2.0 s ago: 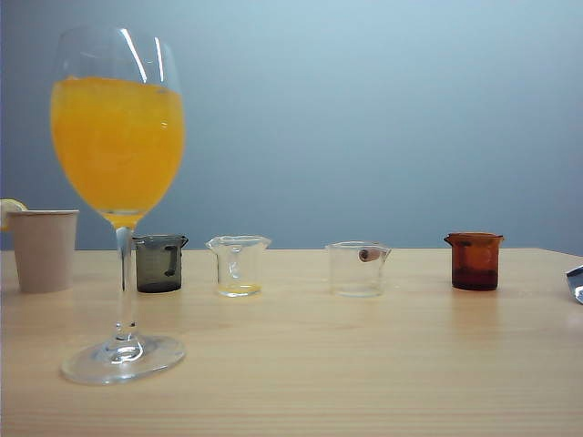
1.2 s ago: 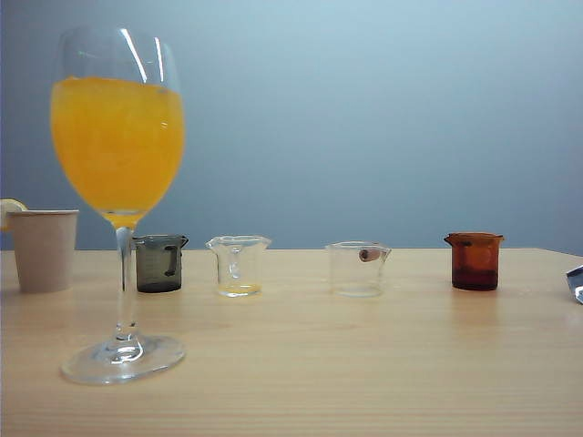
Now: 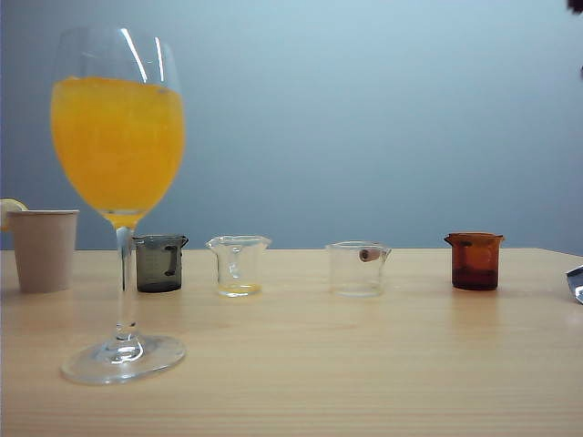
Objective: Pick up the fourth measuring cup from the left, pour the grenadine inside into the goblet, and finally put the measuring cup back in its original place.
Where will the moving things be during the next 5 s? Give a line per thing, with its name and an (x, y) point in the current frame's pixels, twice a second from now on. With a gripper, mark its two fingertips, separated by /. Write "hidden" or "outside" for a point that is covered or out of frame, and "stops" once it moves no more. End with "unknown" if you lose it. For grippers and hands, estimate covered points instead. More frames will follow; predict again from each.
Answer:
amber glass measuring cup: (475, 261) (475, 261) (475, 261) (475, 261) (475, 261) (475, 261) (475, 261) (475, 261) (474, 256) (464, 198) (437, 117)
robot's right gripper: (581, 72)/outside (515, 181)/(516, 181) (458, 239)/(529, 240) (464, 250)/(531, 251) (452, 256)/(514, 258) (444, 261)/(504, 263) (435, 262)/(493, 265) (443, 264)/(484, 266) (446, 263)/(479, 265) (437, 203)/(468, 205) (411, 113)/(442, 119)

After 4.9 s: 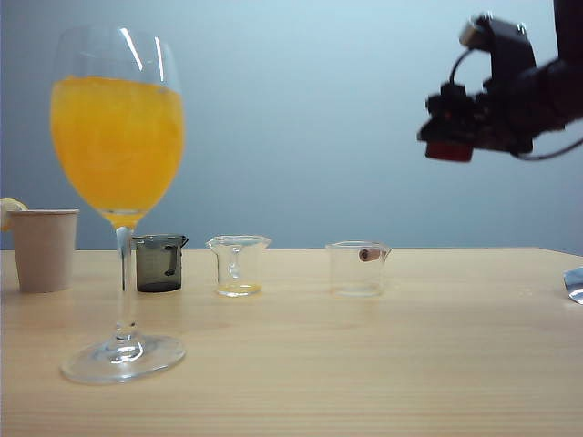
amber glass measuring cup: (452, 133) (386, 65) (321, 13) (256, 17) (230, 13) (208, 17) (192, 14) (185, 21) (183, 24) (173, 21) (171, 26)
robot's right gripper: (422, 135)/(452, 140) (352, 65)/(383, 77) (293, 8)/(324, 24) (217, 14)/(251, 26) (192, 9)/(229, 22) (168, 14)/(205, 23) (145, 10)/(182, 11) (151, 28)/(181, 18) (152, 31)/(179, 15) (144, 28)/(170, 10) (144, 37)/(169, 15)

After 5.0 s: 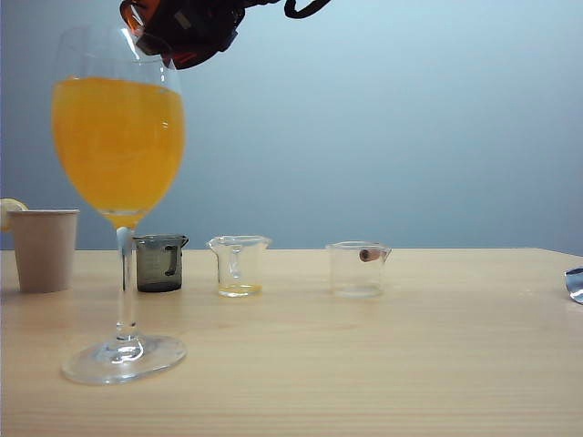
amber glass measuring cup: (171, 26) (162, 22) (155, 18) (153, 18) (150, 16) (147, 13) (146, 12) (148, 12) (149, 12) stops
robot's right gripper: (144, 37)/(169, 15) (130, 31)/(153, 6) (131, 33)/(152, 5) (134, 35)/(150, 2) (137, 38)/(149, 1) (132, 37)/outside (133, 38)/outside (136, 40)/outside (137, 40)/outside (143, 43)/outside (144, 44)/outside

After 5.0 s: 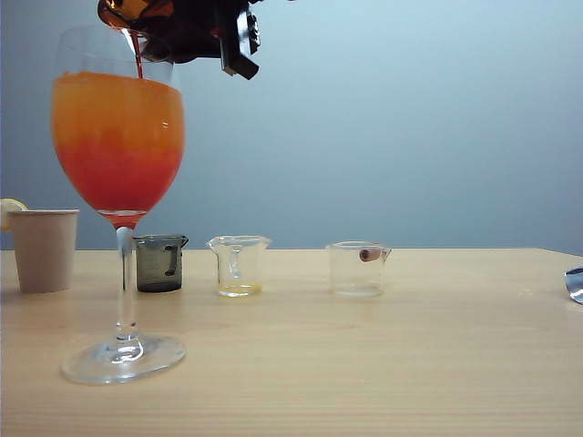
amber glass measuring cup: (153, 11) (151, 4) (139, 0) (139, 0) (140, 0) stops
robot's right gripper: (144, 44)/outside (142, 34)/outside (128, 27)/outside (130, 28)/outside (136, 31)/outside (137, 32)/outside (138, 32)/outside stops

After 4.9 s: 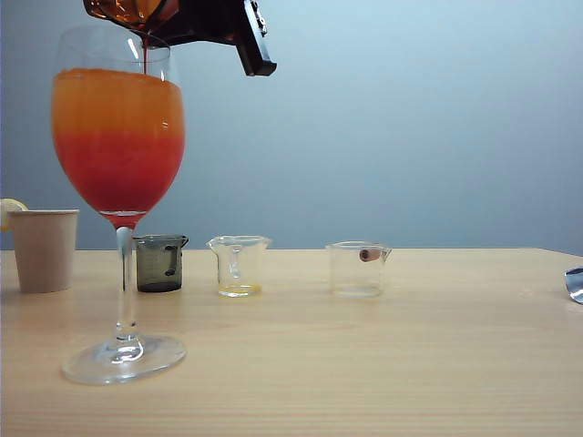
amber glass measuring cup: (145, 0) (143, 0) (139, 0) (143, 4) (192, 12) (286, 4) (396, 58) (453, 119) (463, 163) (465, 199) (460, 230)
robot's right gripper: (142, 32)/outside (142, 31)/outside (126, 24)/outside (118, 17)/outside (156, 25)/(182, 4) (261, 6)/outside (379, 69)/(413, 62) (417, 129)/(455, 122) (434, 180)/(473, 173) (439, 206)/(477, 200) (430, 233)/(467, 229)

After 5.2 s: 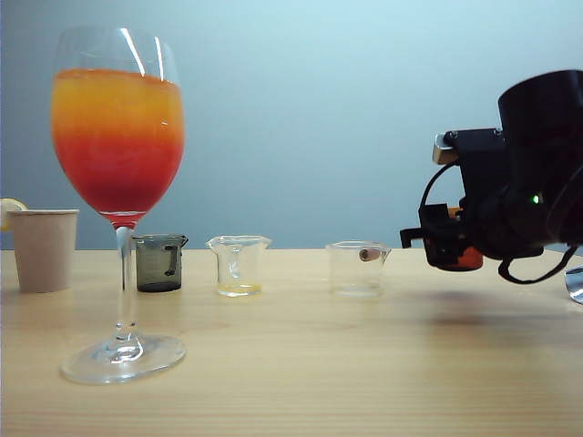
amber glass measuring cup: (457, 239) (454, 249) (447, 258) (436, 262) (434, 263) (439, 263) (430, 264) (428, 261) (424, 265) (422, 269) (434, 268)
robot's right gripper: (430, 243)/(467, 239) (417, 244)/(452, 241) (417, 262)/(453, 259) (404, 268)/(466, 261) (401, 268)/(465, 263) (413, 268)/(447, 265) (400, 268)/(461, 263) (393, 267)/(455, 263) (393, 267)/(454, 263) (387, 277)/(445, 269) (400, 266)/(462, 259)

